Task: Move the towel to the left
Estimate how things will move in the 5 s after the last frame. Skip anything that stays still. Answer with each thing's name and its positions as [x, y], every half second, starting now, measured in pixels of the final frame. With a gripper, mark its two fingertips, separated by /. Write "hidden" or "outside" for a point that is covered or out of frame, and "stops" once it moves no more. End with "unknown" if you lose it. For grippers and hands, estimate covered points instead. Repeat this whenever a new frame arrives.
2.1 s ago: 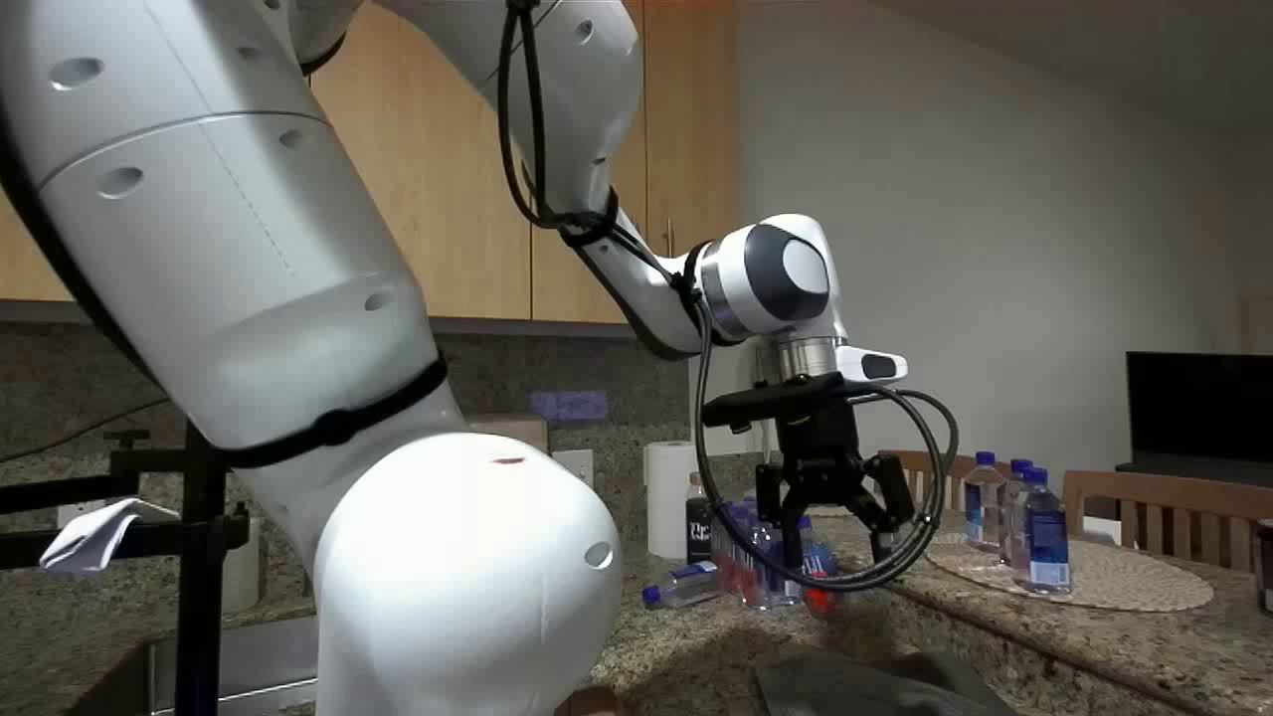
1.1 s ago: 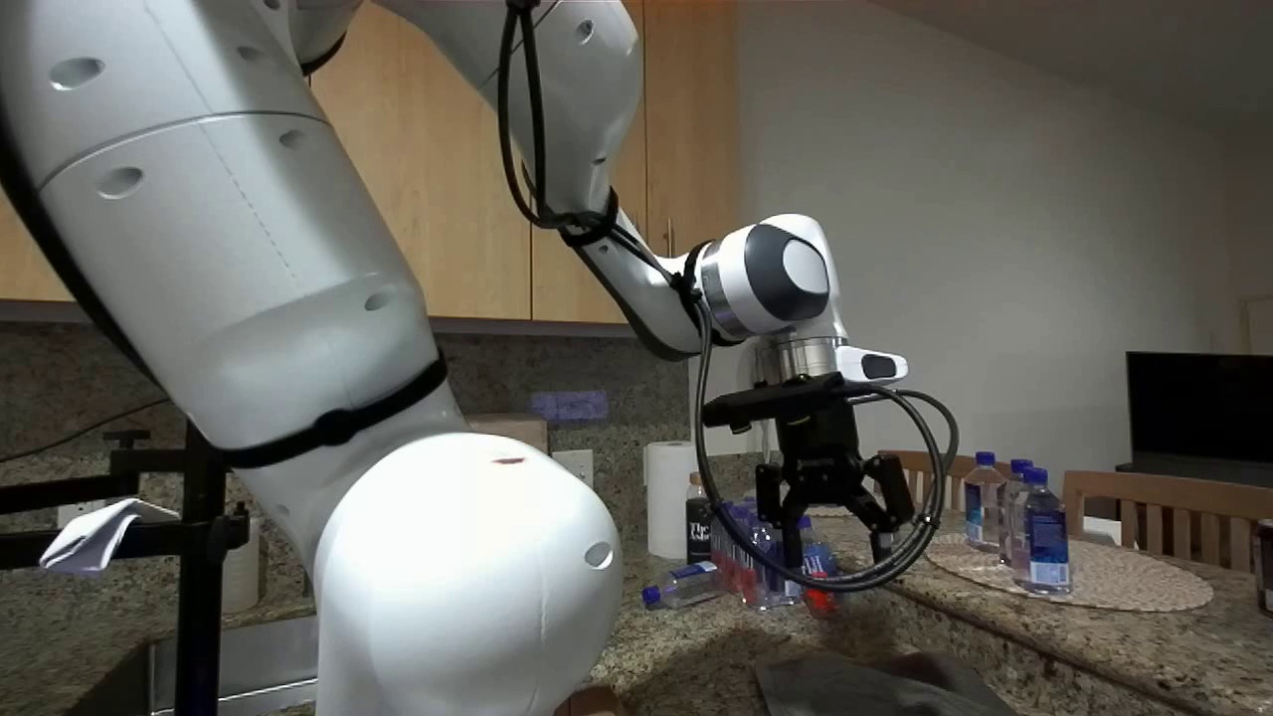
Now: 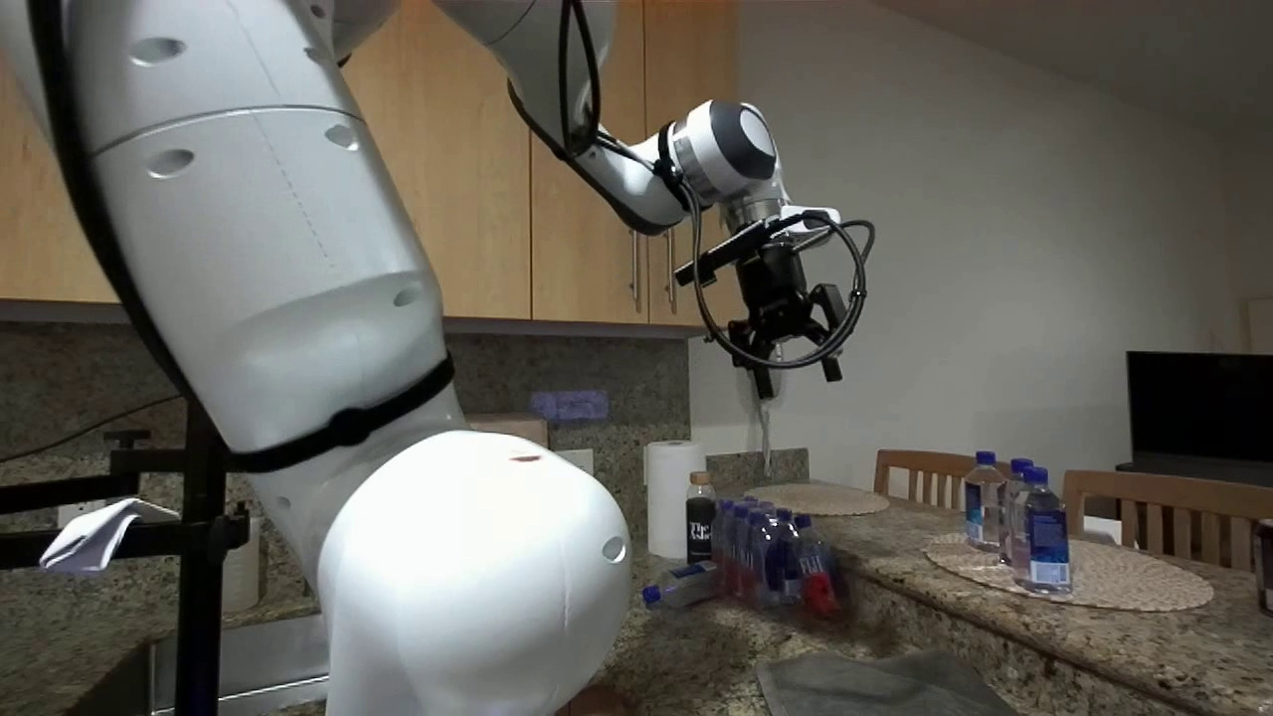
gripper: [833, 382]/[772, 398] [838, 390]/[778, 405] [877, 435]/[812, 444] [954, 499]/[882, 498] [962, 516]/[889, 513] [974, 548]/[898, 540] [1043, 651]/[957, 624] outside/[1010, 688] outside/[1001, 707] outside outside

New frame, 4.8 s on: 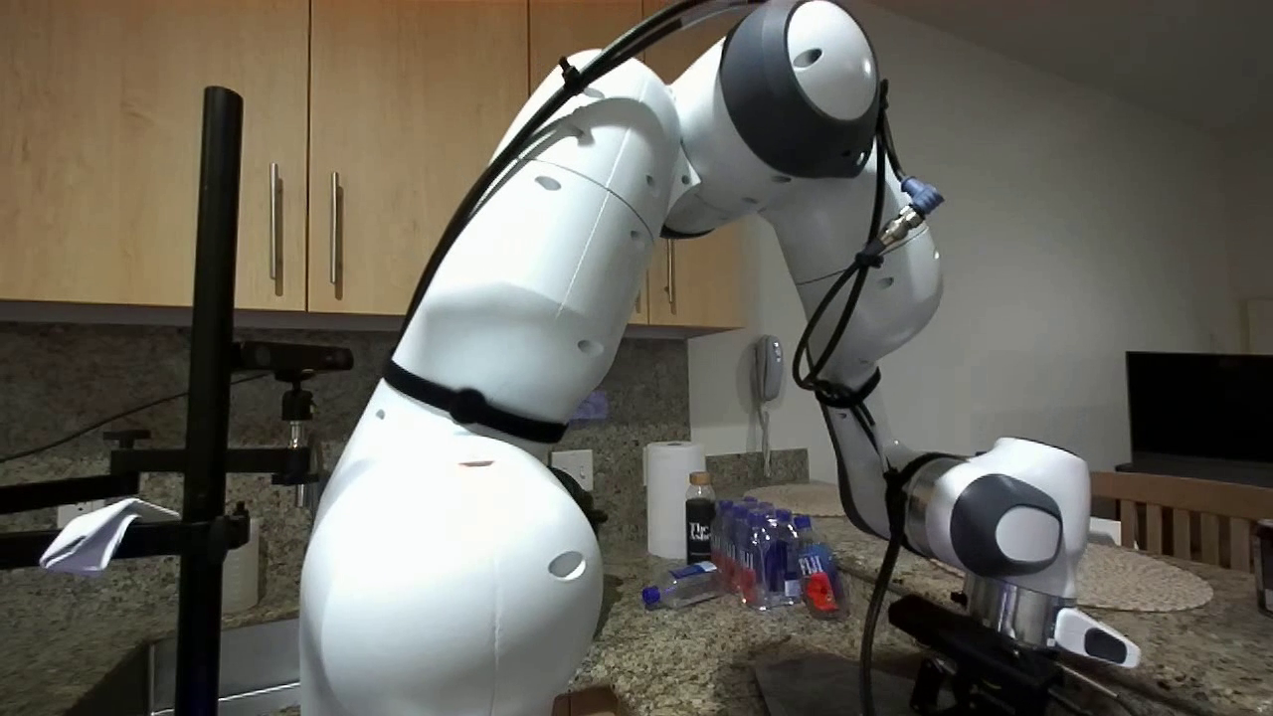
dark grey towel: [883, 696] [883, 696] [883, 696] [885, 696] [887, 696] [894, 687] [878, 677] [856, 663] [829, 651] [800, 646] [773, 644]
gripper: outside outside outside outside outside [886, 680]/[879, 674] [837, 649]/[831, 644] [801, 621]/[795, 617] [776, 597]/[772, 593] [743, 600]/[740, 597] [718, 598]/[716, 595]

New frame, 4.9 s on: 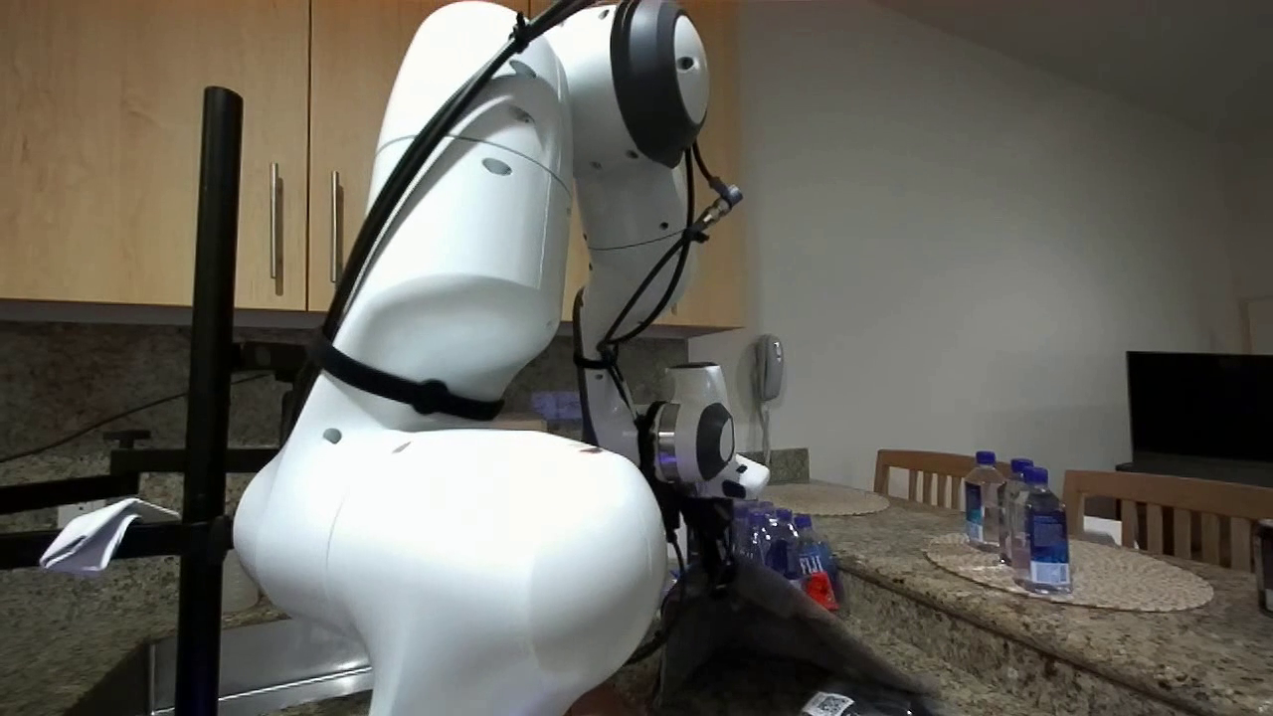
gripper: [719, 598]/[717, 594] [702, 598]/[700, 595] [694, 599]/[693, 596] [715, 605]/[714, 603] [732, 598]/[731, 595] [740, 588]/[739, 585] [744, 591]/[740, 579] [747, 590]/[739, 566] [736, 571]/[727, 548] [743, 553]/[734, 535] [754, 540]/[743, 529]

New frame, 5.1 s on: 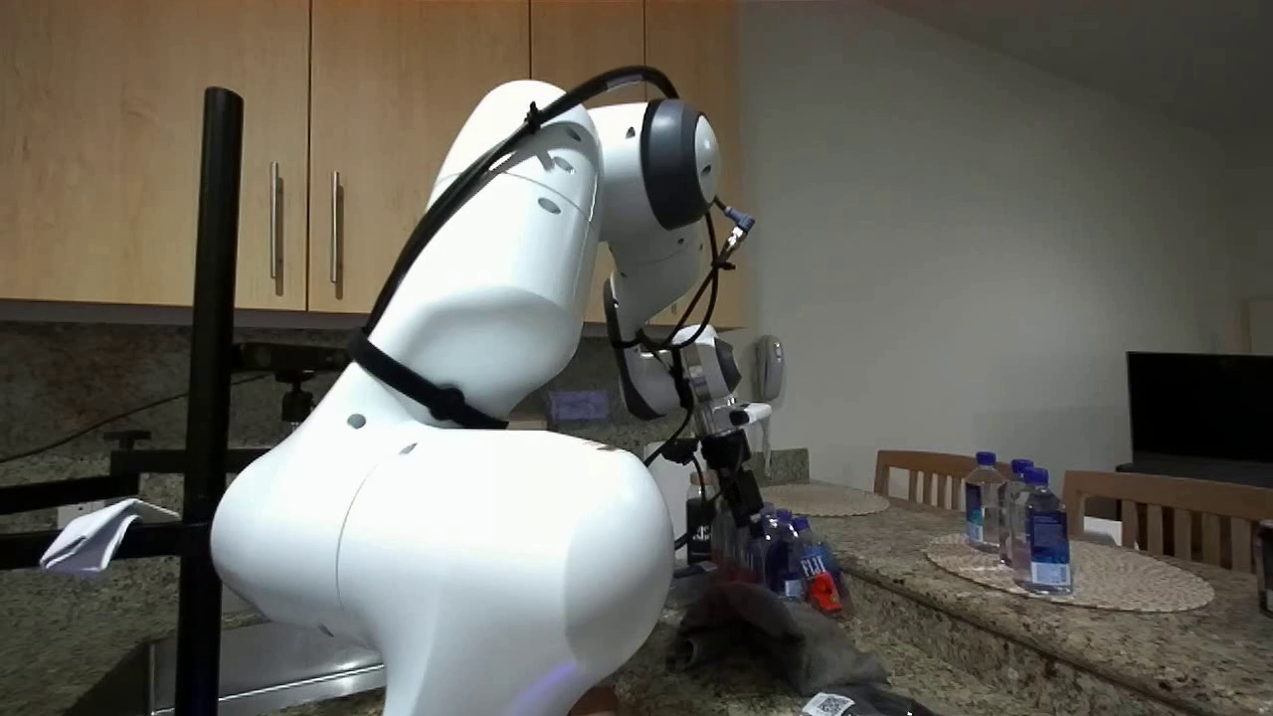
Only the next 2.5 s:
gripper: [759, 536]/[744, 527] [779, 518]/[750, 514] [797, 500]/[758, 499] [811, 486]/[767, 484] [811, 478]/[766, 474] [811, 478]/[765, 471]

